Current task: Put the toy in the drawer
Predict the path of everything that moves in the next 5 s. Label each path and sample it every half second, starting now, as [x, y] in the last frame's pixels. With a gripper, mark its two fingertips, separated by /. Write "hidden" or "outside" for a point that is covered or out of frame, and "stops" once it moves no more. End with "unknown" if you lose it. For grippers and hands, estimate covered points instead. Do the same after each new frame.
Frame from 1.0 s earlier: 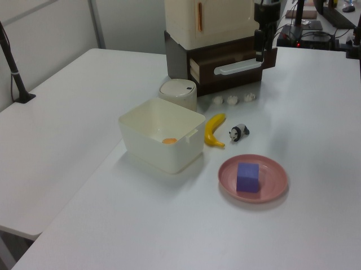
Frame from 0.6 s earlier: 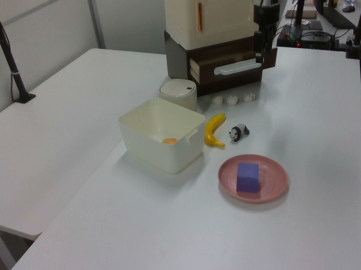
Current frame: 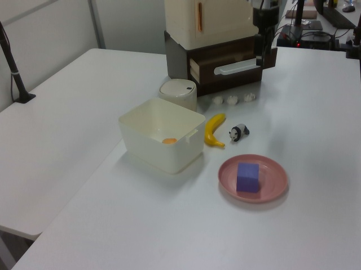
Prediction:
panda toy: [239, 132] [239, 132] [239, 132] [239, 132] [239, 133] [239, 133] [239, 133] [239, 133] [238, 132] [232, 115] [225, 76]
gripper: [267, 54]/[260, 65] [256, 78]/[262, 89] [241, 111]/[250, 121] [237, 120]/[246, 129] [239, 126]/[245, 132] [239, 126]/[244, 131] [234, 103]/[239, 109] [236, 113]/[246, 123] [240, 128]/[245, 134] [232, 113]/[238, 119] [229, 70]/[232, 76]

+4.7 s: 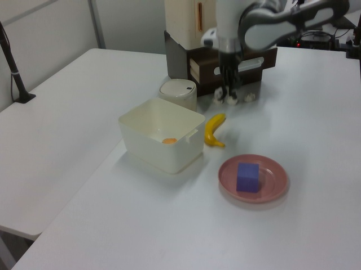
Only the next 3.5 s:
panda toy: [225, 93] [226, 60] [227, 47] [227, 48] [225, 57] stops
metal measuring tape: hidden hidden hidden hidden [326, 259] [326, 247] [328, 234] [331, 225]
gripper: [228, 89]/[232, 96] [230, 54]/[233, 61] [230, 40]/[231, 47] [232, 47]/[233, 53] [231, 44]/[233, 59] [241, 27]/[237, 41] [254, 44]/[244, 55] [260, 44]/[247, 54]

